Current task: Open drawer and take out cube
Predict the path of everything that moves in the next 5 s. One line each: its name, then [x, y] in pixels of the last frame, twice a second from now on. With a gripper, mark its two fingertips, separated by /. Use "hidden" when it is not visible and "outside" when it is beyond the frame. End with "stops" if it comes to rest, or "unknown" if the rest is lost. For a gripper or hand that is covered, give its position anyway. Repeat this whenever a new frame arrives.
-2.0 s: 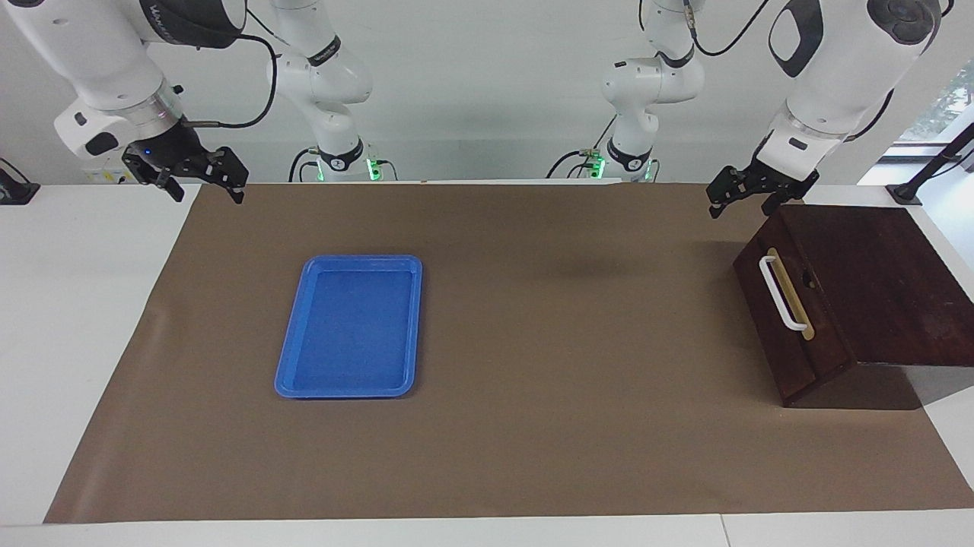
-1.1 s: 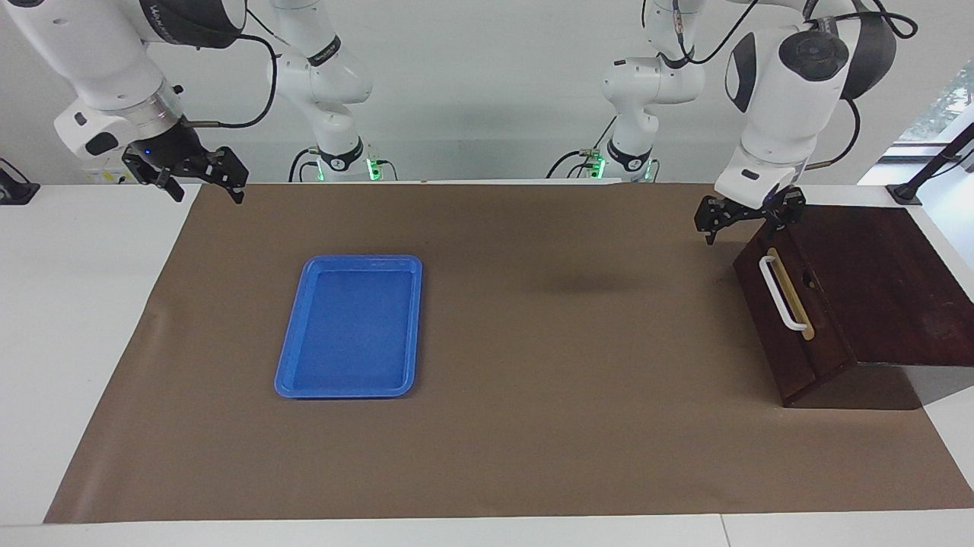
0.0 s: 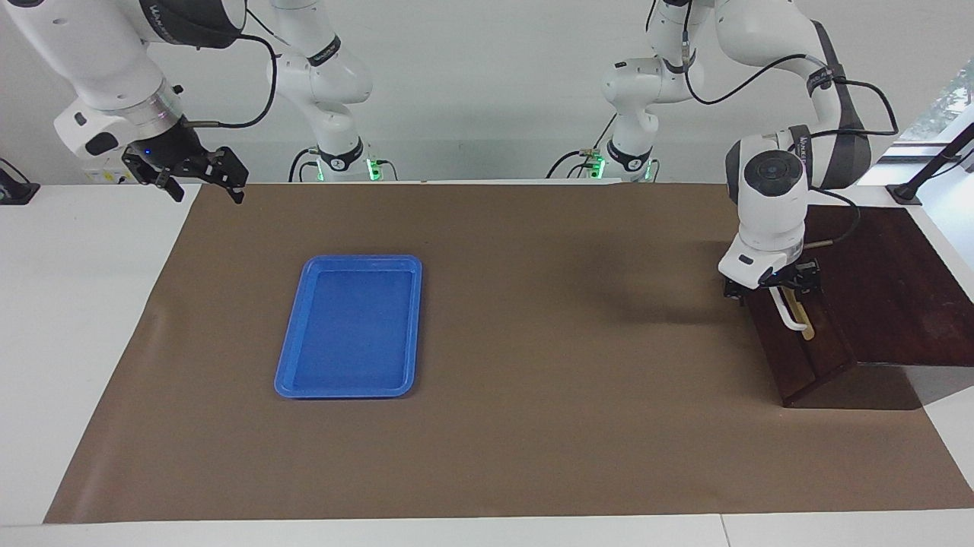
wooden drawer with white handle: [842, 299] [841, 299] [834, 299] [786, 299] [778, 299] stops
yellow cube: hidden hidden [817, 293] [768, 293] [759, 293] stops
robot's left gripper: [744, 303]/[796, 298] [732, 306]/[782, 301] [715, 308]/[764, 304] [669, 301]/[716, 300] [664, 297]/[712, 295] [678, 265]/[727, 258] [758, 281]/[781, 252] [780, 303]/[772, 265] [790, 308]/[775, 269] [776, 312]/[760, 273] [772, 309]/[760, 281]

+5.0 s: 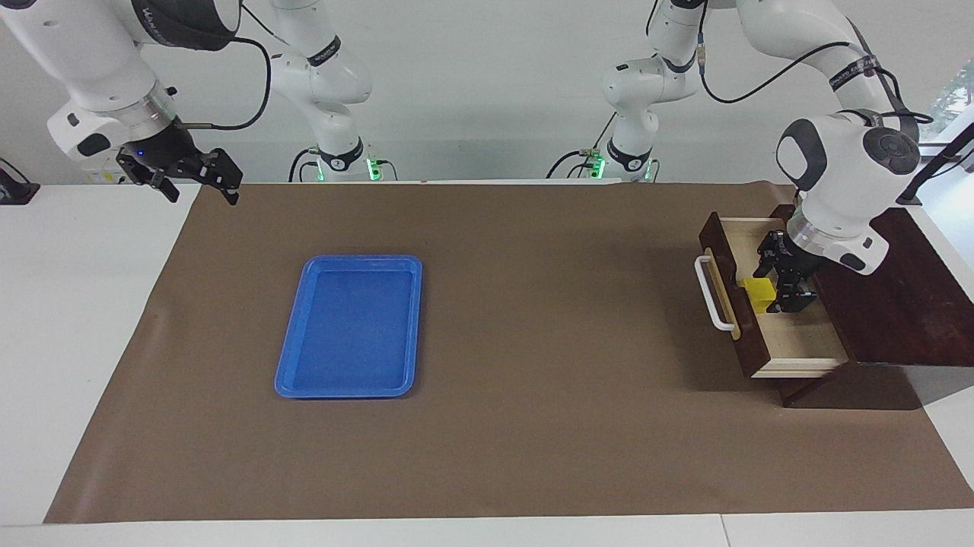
yellow cube: [759, 293] [765, 296] [759, 282] [645, 277] [593, 278] [586, 277] [583, 277] stops
robot's left gripper: [771, 308]/[760, 283] [781, 306]/[769, 283] [732, 289]/[720, 265] [630, 282]/[621, 259] [606, 288]/[597, 266] [600, 286]/[591, 264] [597, 286]/[589, 263] [592, 284]/[584, 262] stops
robot's right gripper: [177, 198]/[232, 201] [194, 199]/[244, 205] [292, 201]/[321, 223] [412, 221]/[422, 256] [509, 243]/[516, 278] [542, 271]/[546, 308] [546, 267]/[555, 304] [556, 264]/[567, 303] [559, 261]/[572, 300] [564, 256]/[579, 294] [564, 257]/[579, 293]

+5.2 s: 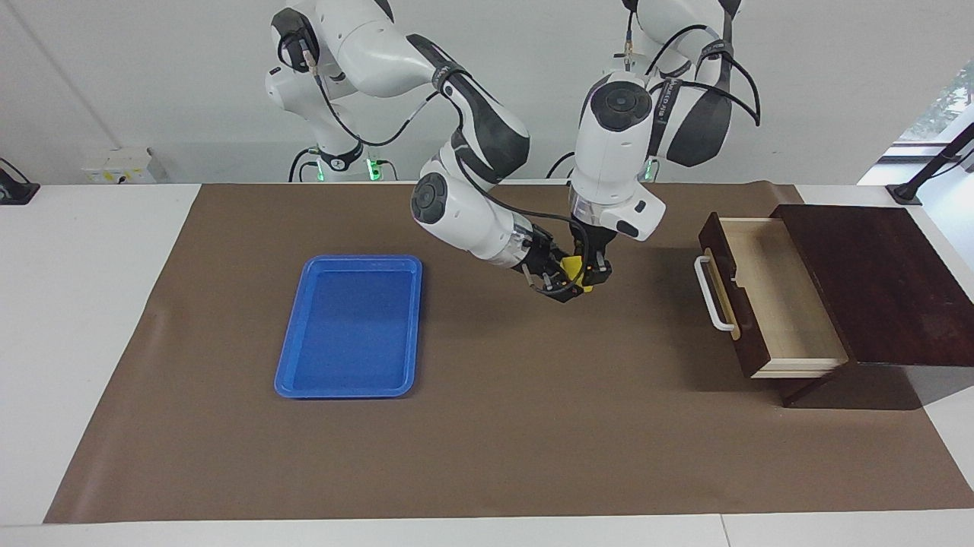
wooden drawer with white handle: [778, 299] [778, 299] [778, 299] [778, 299] [778, 299] [778, 299] [778, 299] [780, 298] [805, 298] [840, 299] [842, 299]
yellow cube: [575, 273] [572, 273] [572, 273] [571, 271] [523, 294] [444, 326] [371, 352] [371, 356] [378, 356] [389, 356] [390, 356]
robot's left gripper: [588, 284]/[580, 261] [585, 283]/[577, 261] [585, 284]/[577, 261] [591, 292]/[577, 252] [615, 299]/[600, 259] [667, 316]/[653, 276] [714, 318]/[700, 279] [741, 316]/[728, 277] [779, 314]/[764, 275] [811, 308]/[793, 270] [812, 307]/[794, 269]
robot's right gripper: [565, 260]/[578, 293] [566, 270]/[575, 292] [566, 270]/[575, 293] [565, 268]/[574, 290] [505, 296]/[509, 322] [408, 332]/[407, 359] [368, 346]/[367, 371] [375, 351]/[374, 375] [381, 350]/[381, 373] [391, 350]/[391, 373] [390, 350]/[391, 373]

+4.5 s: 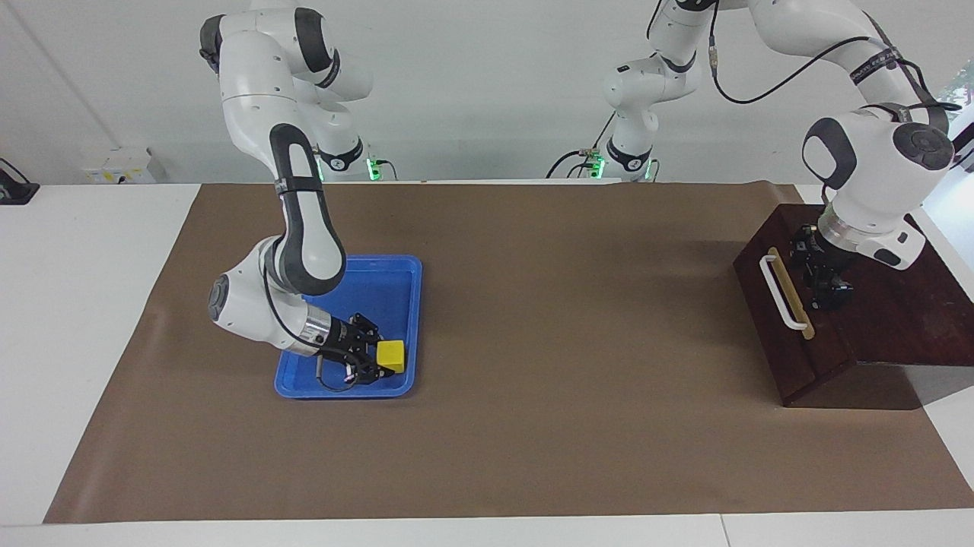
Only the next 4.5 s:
robot's left gripper: [811, 308]/[793, 270] [811, 308]/[794, 269] [794, 305]/[780, 267] [757, 272]/[770, 239] [729, 232]/[768, 215] [713, 208]/[760, 203] [707, 207]/[755, 202] [707, 213]/[756, 212] [703, 209]/[752, 210] [701, 206]/[750, 207]
robot's right gripper: [391, 350]/[391, 373] [390, 350]/[391, 373] [388, 344]/[389, 373] [378, 323]/[379, 353] [347, 261]/[354, 297] [258, 204]/[295, 222] [200, 203]/[257, 205] [198, 218]/[253, 216] [193, 207]/[248, 205] [195, 209]/[249, 210]

